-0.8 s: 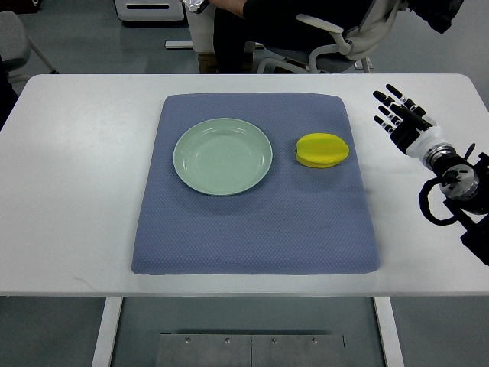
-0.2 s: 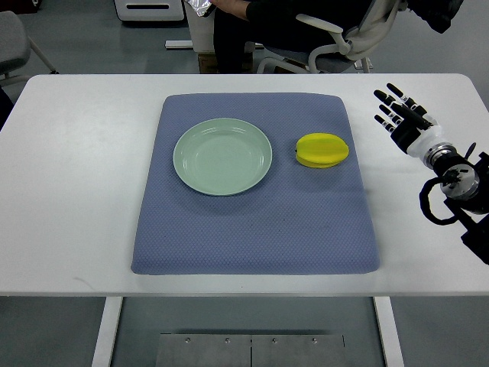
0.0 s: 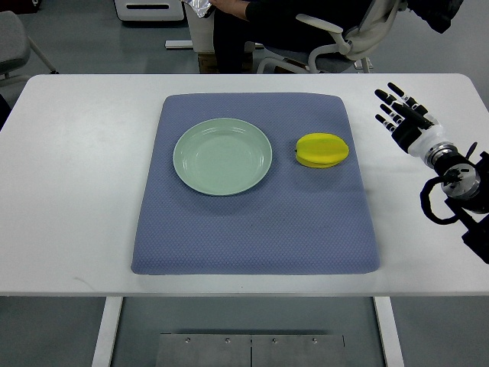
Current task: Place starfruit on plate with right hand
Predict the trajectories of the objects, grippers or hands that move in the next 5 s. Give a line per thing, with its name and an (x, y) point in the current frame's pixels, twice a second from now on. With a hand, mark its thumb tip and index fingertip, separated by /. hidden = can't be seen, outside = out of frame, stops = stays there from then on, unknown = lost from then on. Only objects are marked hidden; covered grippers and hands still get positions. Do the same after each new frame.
five-fingered robot hand: (376, 92)/(389, 84) (373, 91)/(386, 83) (388, 90)/(404, 84) (377, 79)/(393, 66) (356, 97)/(367, 69) (340, 135)/(342, 92) (328, 153)/(327, 109) (317, 168)/(313, 124) (310, 169)/(308, 126) (306, 169)/(304, 127) (306, 164)/(305, 128)

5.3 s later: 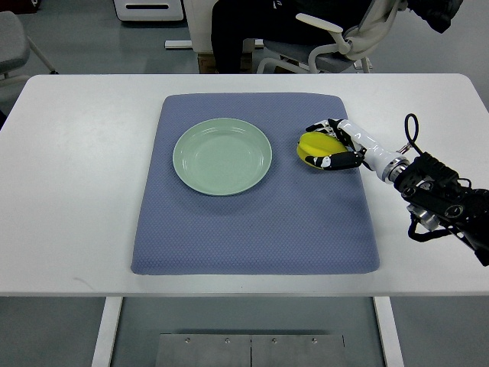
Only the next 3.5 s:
yellow starfruit: (322, 151) (324, 133) (331, 112) (284, 110) (235, 130) (240, 142) (240, 152) (240, 162)
five-fingered robot hand: (306, 159)/(306, 129) (306, 140)/(309, 111) (314, 119)/(315, 89) (268, 118)/(266, 87) (219, 139)/(216, 108) (225, 151)/(220, 116) (260, 109)/(266, 76) (294, 68)/(312, 37)

